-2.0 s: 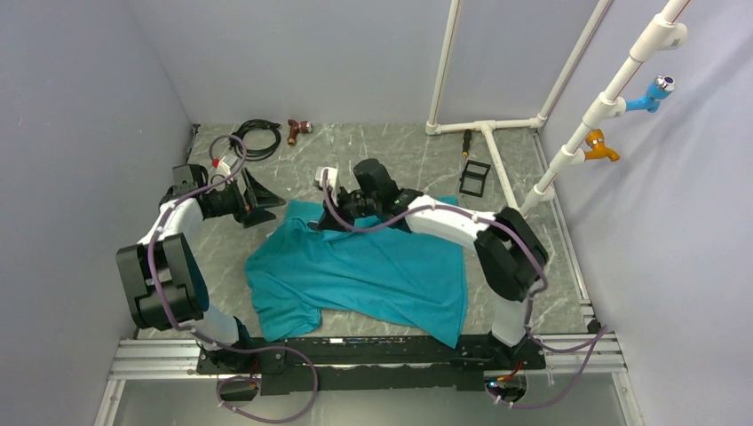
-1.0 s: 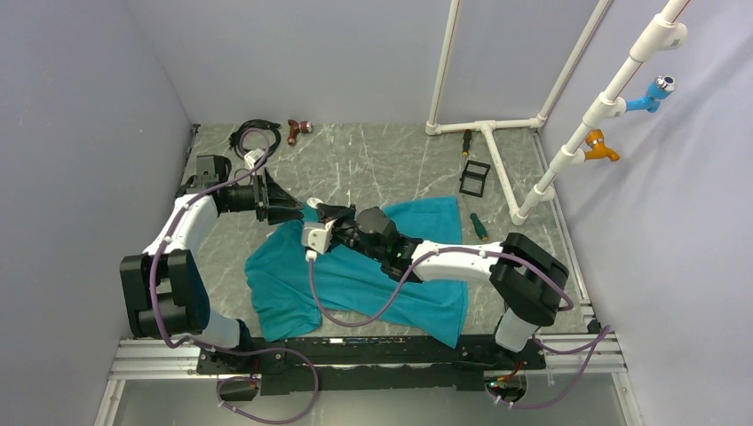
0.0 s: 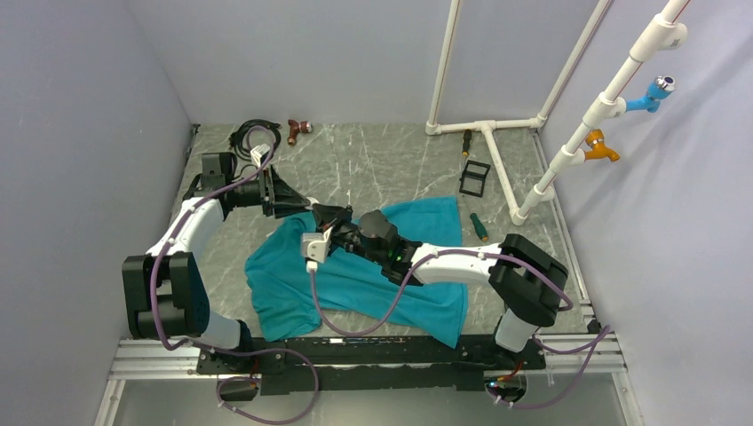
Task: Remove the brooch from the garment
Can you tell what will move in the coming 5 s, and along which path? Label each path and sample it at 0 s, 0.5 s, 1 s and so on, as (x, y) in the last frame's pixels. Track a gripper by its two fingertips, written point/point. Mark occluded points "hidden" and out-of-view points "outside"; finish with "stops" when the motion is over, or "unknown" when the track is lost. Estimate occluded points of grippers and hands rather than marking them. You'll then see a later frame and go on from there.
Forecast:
robot's left gripper: (309, 207)/(309, 202) (309, 204)/(309, 204) (309, 209)/(309, 209) (307, 208)/(307, 208) (307, 210)/(307, 210) (309, 212)/(309, 212) (309, 215)/(309, 215) stops
robot's right gripper: (311, 208)/(311, 207) (312, 208)/(312, 207) (328, 216)/(335, 187) (334, 209)/(340, 192) (323, 213)/(325, 207) (316, 211)/(317, 206) (324, 207)/(325, 202) (319, 214)/(319, 210) stops

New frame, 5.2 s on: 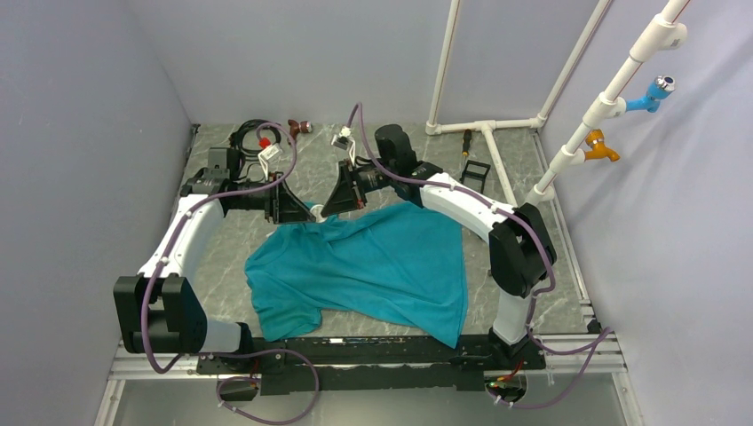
round white brooch: (319, 213) (322, 216) (324, 215) (326, 212) (327, 210) (327, 209) (324, 209) (323, 211) (324, 213) (330, 213) (366, 204)
robot's left gripper: (315, 215)/(315, 218) (312, 205)/(315, 209) (319, 205)/(323, 209) (323, 208)/(324, 211) (324, 208)/(325, 209) (322, 206)/(324, 207) (319, 206)/(321, 207) (317, 208)/(319, 210) (315, 205)/(319, 212) (313, 199)/(318, 206) (311, 194)/(323, 208)
robot's right gripper: (322, 213)/(322, 213) (325, 215)/(325, 215) (328, 214)/(328, 213) (328, 211)/(328, 211) (328, 210)/(328, 209) (327, 208)/(327, 208) (326, 208)/(326, 208) (325, 210)/(325, 210) (326, 213)/(326, 213) (330, 214)/(330, 214) (371, 203)/(372, 203)

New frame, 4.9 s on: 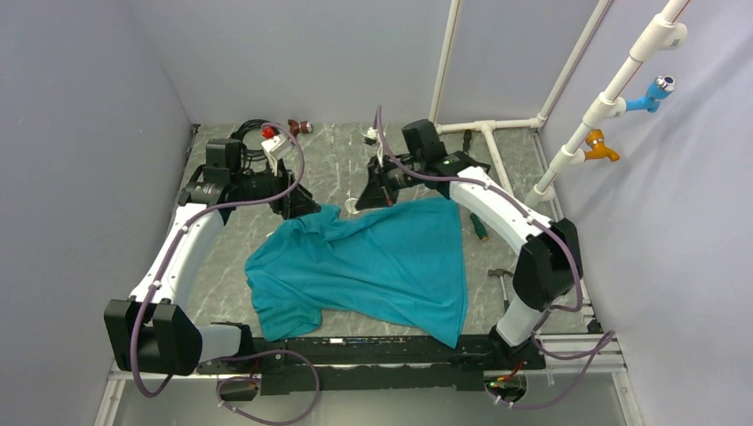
round white brooch: (352, 206) (398, 200) hidden hidden hidden hidden hidden hidden hidden hidden hidden
robot's left gripper: (312, 196)/(321, 207) (309, 193)/(323, 205) (306, 188)/(322, 199) (306, 187)/(322, 198) (306, 188)/(322, 199) (306, 189)/(322, 201) (305, 192)/(321, 204) (306, 193)/(322, 204) (306, 194)/(321, 206) (302, 193)/(317, 205) (278, 184)/(296, 189)
robot's right gripper: (356, 206)/(356, 205) (428, 198)/(428, 198) (463, 196)/(463, 195) (473, 186)/(474, 186) (477, 183)/(477, 183) (478, 181)/(478, 181) (477, 180)/(478, 178) (472, 182)/(477, 177) (470, 184)/(475, 178) (462, 188)/(469, 180) (432, 188)/(442, 178)

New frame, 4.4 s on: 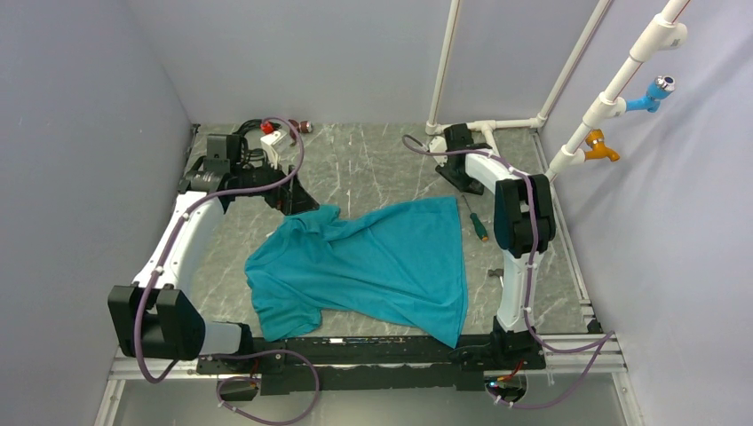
teal T-shirt: (360, 268) (360, 268) (360, 268) (360, 268) (360, 268) (360, 268) (358, 266) (355, 263) (347, 257) stops
robot's left gripper: (303, 193)/(318, 205) (279, 185)/(298, 191) (279, 183)/(291, 187) (289, 202)/(300, 207) (291, 205)/(298, 207) (293, 204)/(296, 205) (297, 204)/(297, 204) (268, 188)/(268, 188) (254, 169)/(254, 169) stops
robot's right gripper: (463, 188)/(470, 180) (436, 187)/(445, 177) (423, 194)/(433, 185) (433, 202)/(443, 192) (436, 210)/(445, 200) (442, 208)/(450, 199) (450, 205)/(450, 204) (450, 202)/(450, 202) (438, 169)/(439, 168) (415, 203)/(420, 196) (424, 207)/(428, 199)

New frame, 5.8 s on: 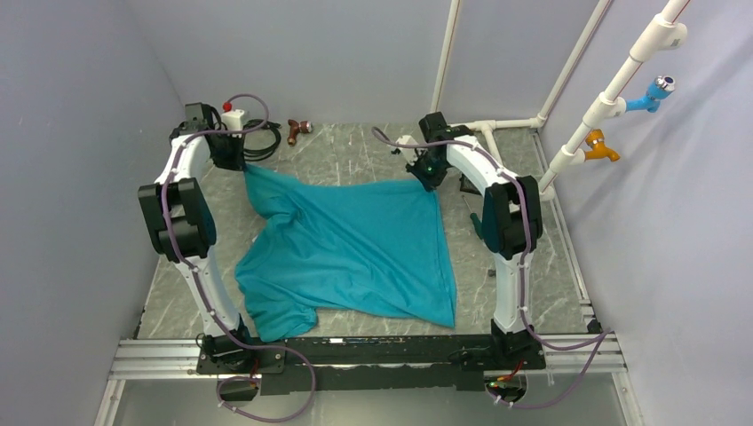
teal T-shirt: (344, 249) (338, 232) stops
robot's left gripper: (247, 169)/(247, 169) (242, 138)/(242, 138) (247, 134)/(261, 138) (233, 185)/(239, 184) (259, 193)/(266, 192) (261, 191)/(265, 192) (243, 182)/(243, 182) (221, 178)/(233, 180) (234, 246)/(243, 244) (239, 251)/(239, 251) (219, 254)/(219, 254)
robot's right gripper: (428, 190)/(428, 190) (426, 169)/(426, 169) (427, 170)/(437, 160) (407, 182)/(418, 170) (408, 202)/(418, 191) (416, 219)/(425, 209) (418, 220)/(426, 210) (418, 220)/(426, 211) (417, 231)/(424, 221) (421, 234)/(429, 223) (411, 200)/(425, 186)

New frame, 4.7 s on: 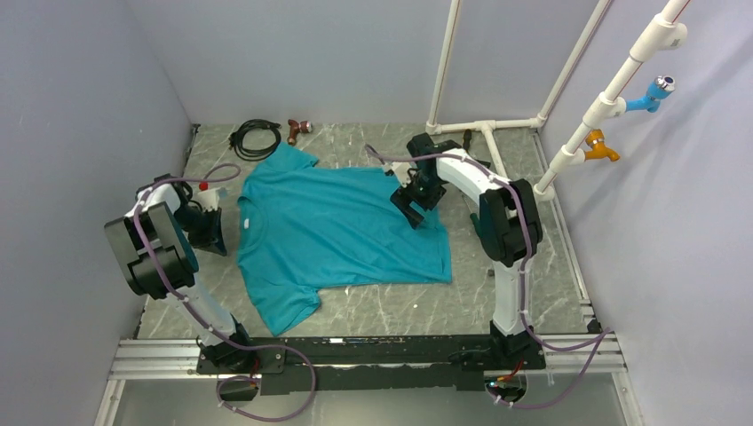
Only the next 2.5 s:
robot's left gripper: (227, 253)/(227, 253) (218, 249)/(229, 247) (237, 255)/(247, 252) (227, 258)/(229, 258) (208, 241)/(235, 237) (180, 162)/(212, 164)
robot's right gripper: (414, 227)/(429, 210) (408, 184)/(420, 172) (417, 182)/(424, 175) (421, 176)/(432, 166) (413, 167)/(434, 150) (411, 135)/(438, 117)

